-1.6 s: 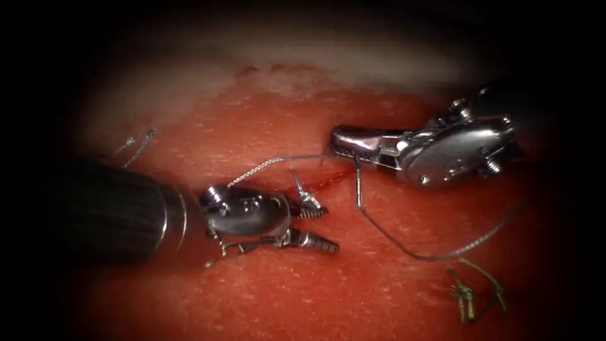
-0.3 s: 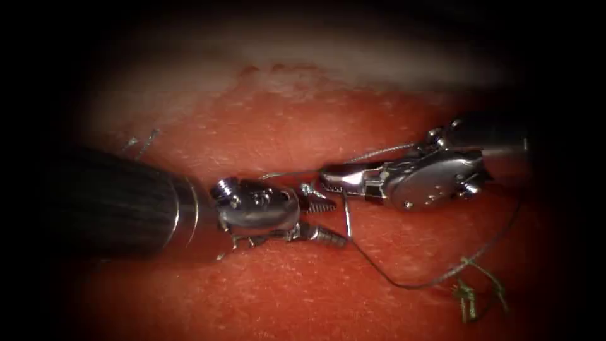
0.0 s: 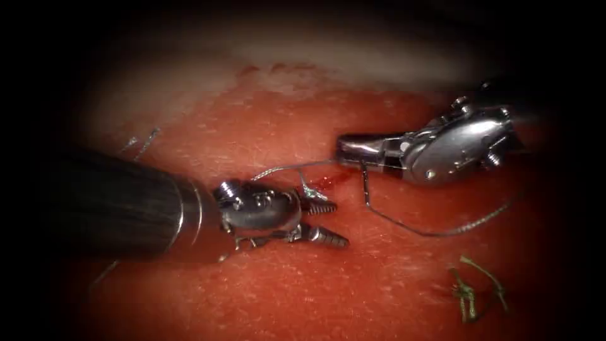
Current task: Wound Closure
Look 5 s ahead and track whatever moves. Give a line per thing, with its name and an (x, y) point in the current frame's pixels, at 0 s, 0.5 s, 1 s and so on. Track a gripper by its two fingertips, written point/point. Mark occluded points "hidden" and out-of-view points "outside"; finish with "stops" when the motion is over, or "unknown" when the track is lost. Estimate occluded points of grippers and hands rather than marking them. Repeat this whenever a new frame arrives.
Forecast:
curved suture needle: (356, 174) (351, 160) (346, 146) (340, 141) (334, 136) (328, 132) (320, 127) (316, 143) (322, 180) (330, 200) (333, 184)
braided suture thread: (374, 194) (360, 178) (347, 162) (349, 160) (352, 158) (356, 156) (352, 146) (361, 132) (355, 128) (347, 126) (348, 124)
left gripper: (336, 207)/(347, 243) (332, 209)/(343, 245) (328, 211)/(339, 247) (327, 213)/(339, 248) (327, 214)/(338, 250) (327, 216)/(338, 251) (326, 216)/(337, 251) (324, 217)/(336, 252) (320, 218)/(333, 254) (317, 216)/(327, 254) (321, 206)/(326, 245)
right gripper: (338, 141)/(337, 157) (332, 132)/(332, 147) (325, 122)/(327, 137) (318, 120)/(321, 135) (311, 118)/(316, 133) (304, 117)/(310, 132) (295, 104)/(301, 120) (290, 116)/(295, 131) (290, 154)/(297, 172) (313, 158)/(320, 183) (355, 109)/(361, 146)

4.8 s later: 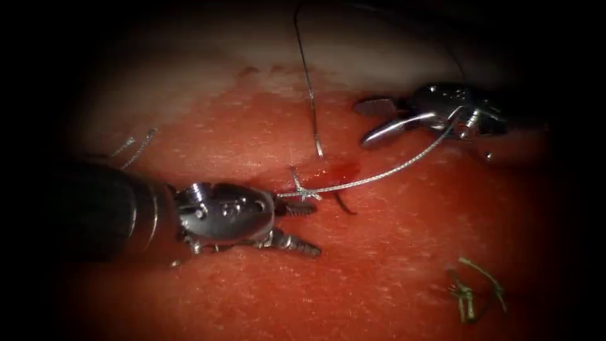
curved suture needle: (331, 184) (335, 185) (339, 187) (344, 191) (354, 173) (354, 128) (344, 124) (344, 147) (348, 155) (351, 155) (360, 152)
braided suture thread: (350, 123) (343, 125) (336, 127) (333, 134) (332, 140) (293, 126) (243, 109) (248, 109) (251, 109) stops
left gripper: (315, 209)/(320, 253) (332, 199)/(338, 229) (350, 188)/(356, 206) (365, 190)/(372, 199) (376, 189)/(381, 203) (373, 165)/(373, 185) (360, 170)/(358, 189) (358, 194)/(355, 211) (363, 202)/(360, 218) (363, 197)/(361, 219) (358, 162)/(360, 219)
right gripper: (355, 107)/(362, 143) (355, 113)/(358, 151) (354, 119)/(354, 160) (356, 126)/(356, 167) (372, 147)/(376, 186) (390, 170)/(393, 210) (386, 156)/(385, 188) (371, 132)/(371, 152) (348, 125)/(348, 140) (339, 126)/(338, 135) (348, 123)/(347, 130)

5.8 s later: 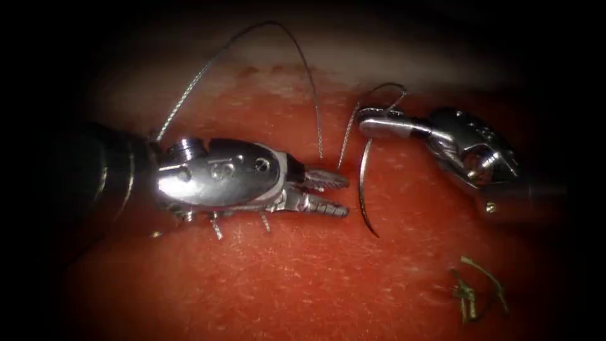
curved suture needle: (370, 161) (374, 154) (369, 157) (360, 159) (349, 136) (338, 130) (337, 140) (334, 157) (334, 163) stops
braided suture thread: (256, 110) (259, 110) (257, 122) (254, 137) (252, 140) (251, 140) (251, 143) (251, 144) (250, 142) (244, 139) (241, 139)
left gripper: (347, 183)/(347, 212) (331, 170)/(328, 175) (324, 173)/(320, 179) (321, 178)/(317, 184) (318, 181)/(313, 187) (314, 186)/(309, 193) (311, 190)/(306, 196) (310, 188)/(305, 195) (318, 201)/(314, 208) (340, 233)/(336, 240) (346, 247)/(341, 254)
right gripper: (359, 114)/(360, 126) (366, 99)/(366, 113) (361, 101)/(361, 113) (354, 101)/(353, 114) (351, 78)/(348, 90) (345, 71)/(341, 83) (344, 85)/(339, 98) (334, 105)/(329, 121) (332, 110)/(327, 127) (330, 107)/(326, 124) (323, 110)/(321, 127)

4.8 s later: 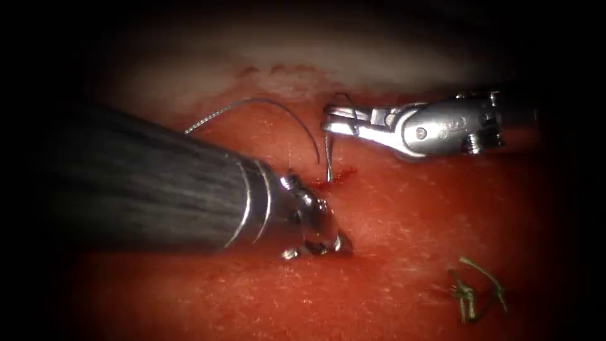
curved suture needle: (330, 161) (330, 165) (327, 168) (325, 173) (326, 183) (329, 176) (334, 195) (336, 203) (340, 205) (344, 208) (348, 210)
braided suture thread: (241, 138) (240, 140) (241, 146) (239, 146) (233, 137) (230, 129) (231, 132) (236, 138) (237, 139) (235, 135) (232, 131)
left gripper: (352, 245)/(347, 253) (336, 249)/(331, 257) (322, 242)/(317, 250) (319, 243)/(314, 251) (316, 242)/(311, 250) (315, 239)/(311, 246) (312, 238)/(308, 245) (337, 224)/(334, 247) (355, 218)/(354, 244) (365, 219)/(368, 237) (374, 221)/(381, 230)
right gripper: (325, 109)/(322, 126) (321, 113)/(319, 129) (314, 116)/(313, 132) (311, 120)/(311, 136) (308, 139)/(310, 155) (311, 138)/(313, 152) (315, 171)/(315, 183) (338, 170)/(345, 193) (354, 164)/(364, 193) (361, 162)/(370, 191) (368, 160)/(377, 190)

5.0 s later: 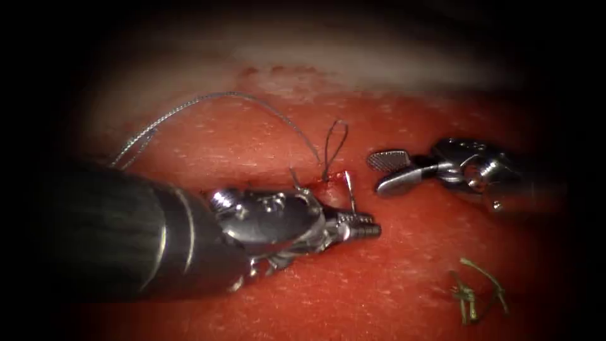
curved suture needle: (348, 210) (344, 242) (336, 195) (302, 124) (272, 68) (271, 119) (231, 157) (148, 151) (108, 151) (106, 156) (119, 162)
braided suture thread: (232, 131) (228, 137) (240, 140) (250, 125) (258, 112) (254, 115) (251, 130) (251, 97) (247, 86) (246, 87) (254, 114)
left gripper: (374, 221)/(381, 230) (371, 258)/(376, 268) (358, 221)/(362, 239) (320, 153)/(322, 177) (287, 101)/(288, 132) (279, 156)/(279, 185) (229, 200)/(228, 226) (135, 195)/(135, 218) (91, 195)/(91, 217) (90, 201)/(91, 223) (103, 209)/(104, 230)
right gripper: (368, 160)/(377, 190) (366, 165)/(374, 194) (363, 167)/(371, 196) (350, 170)/(356, 207) (333, 173)/(335, 219) (334, 191)/(335, 212) (292, 237)/(292, 249) (324, 224)/(328, 284) (360, 189)/(358, 252) (343, 174)/(341, 192) (336, 240)/(334, 251)

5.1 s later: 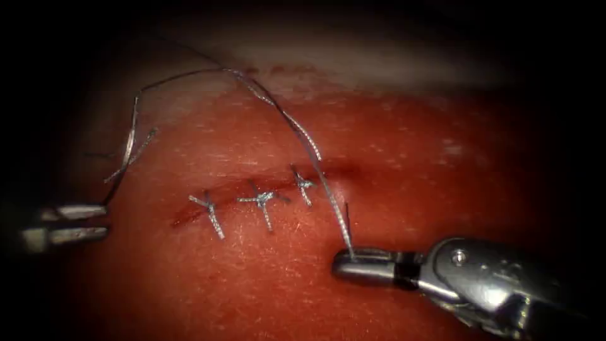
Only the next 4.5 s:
curved suture needle: (122, 163) (123, 167) (114, 163) (109, 162) (110, 162) (114, 164) (117, 166) stops
braided suture thread: (256, 121) (270, 149) (278, 104) (283, 77) (291, 83) (304, 131) (293, 161) (309, 138) (322, 115) (331, 99)
left gripper: (106, 210)/(107, 231) (106, 217)/(107, 239) (95, 212)/(95, 233) (89, 209)/(90, 230) (92, 209)/(93, 230) (96, 212)/(97, 232) (98, 214)/(99, 234) stops
right gripper: (335, 257)/(333, 269) (288, 302)/(286, 309) (341, 228)/(332, 265) (362, 178)/(353, 223) (346, 218)/(345, 226) (346, 309)/(344, 319) (330, 338)/(330, 340) (388, 221)/(387, 274) (375, 197)/(374, 233) (349, 209)/(348, 218)

